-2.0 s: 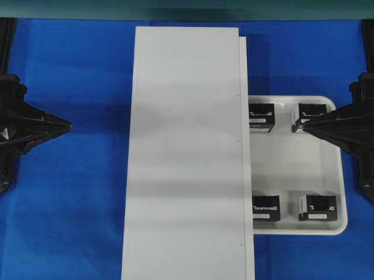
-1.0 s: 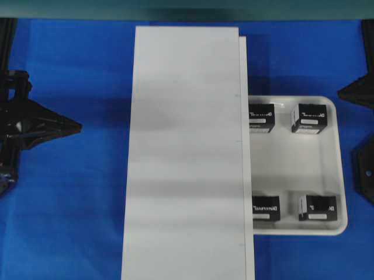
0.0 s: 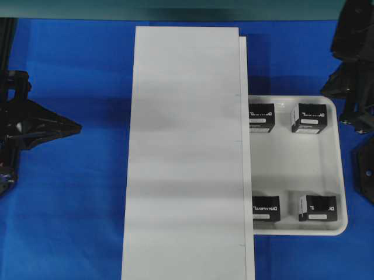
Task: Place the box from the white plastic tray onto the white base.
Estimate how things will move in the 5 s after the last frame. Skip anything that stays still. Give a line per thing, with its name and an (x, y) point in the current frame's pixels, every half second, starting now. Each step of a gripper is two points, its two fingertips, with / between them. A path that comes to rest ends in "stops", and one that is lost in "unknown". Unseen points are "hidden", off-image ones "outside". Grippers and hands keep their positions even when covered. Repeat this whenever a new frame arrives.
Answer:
black cardboard box: (260, 118) (260, 118) (260, 118) (260, 118) (260, 118) (260, 118) (260, 118) (260, 118) (261, 117) (265, 115) (271, 101)
robot's right gripper: (322, 96)/(322, 96) (308, 90)/(308, 90) (296, 90)/(296, 89) (275, 110)/(274, 70) (271, 125)/(267, 88) (261, 129)/(258, 94) (261, 134)/(259, 100) (256, 135)/(254, 101) (256, 131)/(255, 111) (260, 132)/(259, 112) (268, 117)/(268, 96)

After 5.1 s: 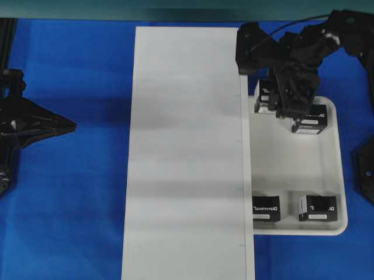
black cardboard box: (272, 97) (260, 75) (243, 64) (235, 67) (231, 74) (229, 78) stops
robot's right gripper: (269, 111)/(269, 90) (257, 89)/(257, 67) (241, 78)/(240, 55) (231, 81)/(231, 59) (227, 87)/(226, 66) (223, 91)/(223, 71) (223, 92)/(223, 72) (224, 92)/(224, 71) (224, 99)/(223, 64) (221, 98)/(220, 63) (221, 88)/(222, 50)

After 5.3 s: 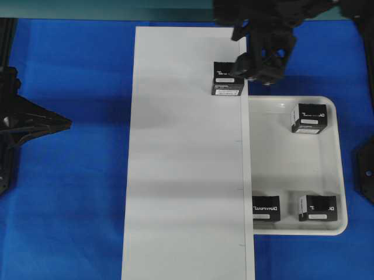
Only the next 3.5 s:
robot's left gripper: (56, 112)/(56, 112) (58, 110)/(58, 110) (49, 105)/(49, 105) (45, 103)/(45, 103) stops
robot's right gripper: (232, 77)/(234, 34) (279, 73)/(283, 26) (321, 97)/(327, 50) (335, 105)/(341, 57) (331, 108)/(336, 60) (325, 112)/(330, 64) (324, 113)/(329, 66) (323, 114)/(328, 67)

